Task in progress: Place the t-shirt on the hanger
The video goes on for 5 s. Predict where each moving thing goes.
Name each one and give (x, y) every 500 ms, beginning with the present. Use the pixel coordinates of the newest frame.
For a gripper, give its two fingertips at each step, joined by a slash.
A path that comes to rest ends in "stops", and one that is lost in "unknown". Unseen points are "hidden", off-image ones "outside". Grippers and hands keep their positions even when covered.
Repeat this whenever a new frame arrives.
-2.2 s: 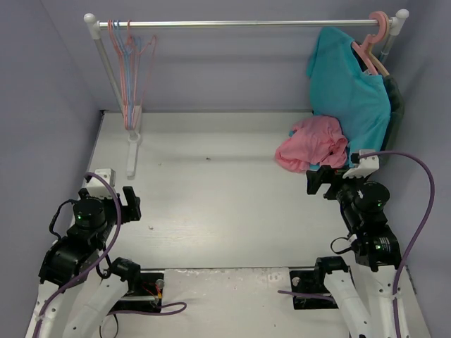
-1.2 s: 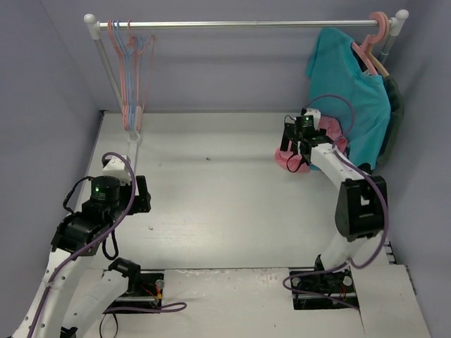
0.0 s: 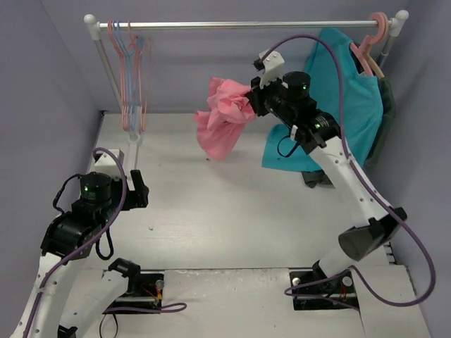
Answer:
pink t-shirt: (224, 117) (222, 186) (225, 192) (225, 192) (225, 192) (226, 194) (229, 198) (230, 199) (230, 201) (227, 196) (219, 180)
robot's left gripper: (125, 188)/(148, 187) (145, 191)/(165, 191) (160, 200)/(178, 197) (150, 206)/(169, 201) (143, 215)/(162, 209) (143, 213)/(162, 208) (157, 199)/(176, 195) (181, 175)/(195, 171) (196, 167)/(206, 164) (203, 169)/(203, 169) (185, 135)/(186, 135)
robot's right gripper: (246, 95)/(247, 94) (256, 180)/(263, 176) (216, 198)/(227, 191) (190, 187)/(201, 179) (198, 192)/(202, 188) (215, 173)/(215, 173) (269, 212)/(274, 212) (235, 189)/(246, 185) (227, 188)/(236, 184) (227, 190)/(231, 188) (254, 158)/(254, 158)

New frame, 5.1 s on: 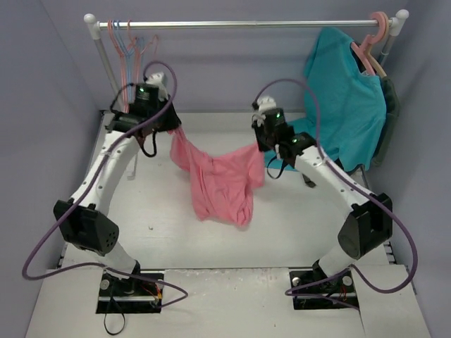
pink t-shirt: (218, 178) (209, 147) (208, 177) (208, 177) (208, 177) (205, 181) (202, 185) stops
robot's left gripper: (179, 123)/(180, 123) (150, 131)/(151, 132) (153, 217)/(165, 214) (169, 200)/(181, 198) (191, 190)/(200, 189) (185, 201)/(185, 201) (165, 215)/(174, 213) (168, 120)/(174, 120) (146, 101)/(152, 101) stops
robot's right gripper: (258, 141)/(258, 141) (278, 121)/(278, 121) (262, 185)/(271, 181) (247, 194)/(253, 191) (244, 191)/(252, 188) (247, 195)/(247, 195) (243, 207)/(246, 205) (240, 200)/(252, 194) stops

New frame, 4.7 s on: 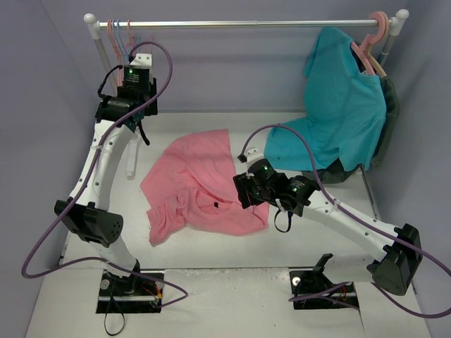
pink t-shirt: (201, 187) (201, 187) (201, 187) (201, 187) (201, 187) (201, 187) (201, 187) (201, 187) (204, 181) stops
thin pink hanger: (141, 76) (143, 75) (144, 75) (142, 75) (140, 72) (142, 76) (156, 101) (174, 160) (178, 175) (183, 178) (184, 181)
robot's left gripper: (142, 105)/(149, 105) (141, 99)/(148, 99) (127, 96)/(136, 96) (131, 100)/(140, 100) (139, 102)/(140, 102) (138, 86)/(138, 86) (153, 136)/(154, 136) (163, 192)/(163, 192) (164, 202)/(165, 202) (169, 204)/(169, 205) (171, 208)/(171, 209)
robot's right gripper: (240, 199)/(253, 192) (240, 200)/(253, 193) (240, 200)/(253, 193) (240, 200)/(253, 193) (240, 200)/(252, 194) (239, 200)/(251, 193) (240, 198)/(251, 193) (231, 207)/(242, 203) (241, 174)/(243, 174) (250, 187)/(258, 184) (242, 172)/(250, 171)

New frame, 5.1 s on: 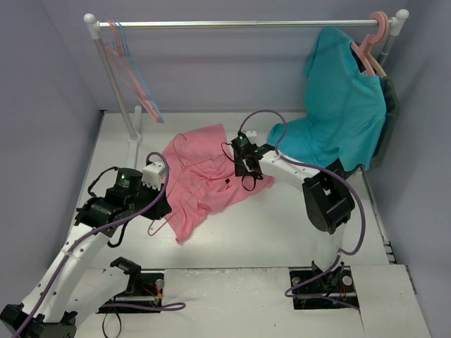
pink t-shirt: (205, 178) (205, 178) (205, 178) (205, 178) (205, 178) (205, 178) (205, 177) (205, 177) (206, 173) (215, 168) (229, 171)
thin pink hanger: (185, 181) (193, 187) (191, 187) (186, 184) (185, 184) (190, 187) (197, 187) (201, 183) (207, 172) (214, 157) (221, 163)
robot's left gripper: (170, 209)/(171, 209) (176, 214)/(176, 214) (177, 214)/(177, 214) (171, 211)/(172, 211) (171, 213)/(171, 213) (175, 215)/(175, 215) (183, 213)/(183, 213) (184, 209)/(185, 209) (192, 199)/(192, 199) (207, 185)/(207, 186) (211, 193)/(211, 193)
robot's right gripper: (241, 173)/(249, 173) (247, 176)/(247, 176) (249, 172)/(252, 171) (241, 168)/(245, 167) (243, 170)/(249, 170) (246, 170)/(246, 170) (247, 158)/(247, 158) (244, 161)/(244, 161) (231, 153)/(231, 153) (243, 131)/(244, 130) (237, 136)/(237, 136)

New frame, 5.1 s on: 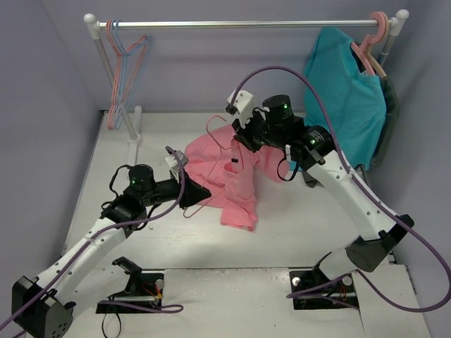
pink t-shirt: (230, 172) (231, 168) (228, 171) (230, 171) (231, 171) (240, 176) (244, 177) (244, 177) (244, 177) (248, 178) (246, 174)
thin pink hanger: (221, 164) (220, 154) (221, 156) (221, 157) (224, 156) (232, 152) (242, 146) (245, 143) (246, 143) (252, 146) (258, 151)
robot's left gripper: (211, 192)/(211, 193) (214, 183)/(214, 183) (213, 184)/(213, 184) (213, 185)/(213, 185) (213, 185)/(214, 186) (206, 167)/(212, 173) (171, 135)/(187, 137) (196, 177)/(209, 173) (221, 175)/(234, 172) (225, 176)/(226, 176) (193, 151)/(194, 151)
robot's right gripper: (234, 138)/(234, 137) (219, 159)/(223, 152) (237, 150)/(248, 133) (247, 143)/(257, 124) (237, 149)/(243, 132) (244, 152)/(244, 151) (258, 143)/(258, 142) (259, 140)/(260, 139) (259, 143)/(260, 142) (265, 145)/(266, 144) (271, 150)/(271, 149)

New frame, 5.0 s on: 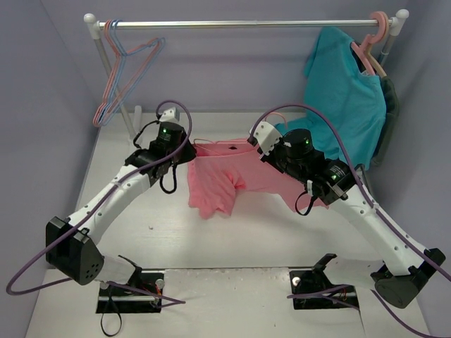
pink t-shirt: (246, 174) (243, 169) (231, 163) (231, 166) (237, 172) (238, 173) (238, 172) (239, 171) (240, 171) (238, 170) (236, 171)
thin pink hanger: (259, 151) (250, 144) (237, 136) (241, 140) (244, 147) (244, 147) (243, 144) (243, 142) stops
robot's left gripper: (193, 151)/(194, 151) (188, 133)/(188, 133) (194, 124)/(195, 124) (189, 128)/(194, 129) (171, 129)/(182, 134) (189, 154)/(200, 158) (187, 144)/(198, 146) (196, 144)/(196, 144) (210, 140)/(210, 140) (205, 143)/(215, 149) (186, 124)/(194, 132)
robot's right gripper: (271, 150)/(271, 149) (269, 149)/(269, 148) (246, 131)/(247, 130) (248, 142)/(249, 141) (252, 152)/(252, 151) (250, 151)/(251, 150) (249, 149)/(250, 148) stops

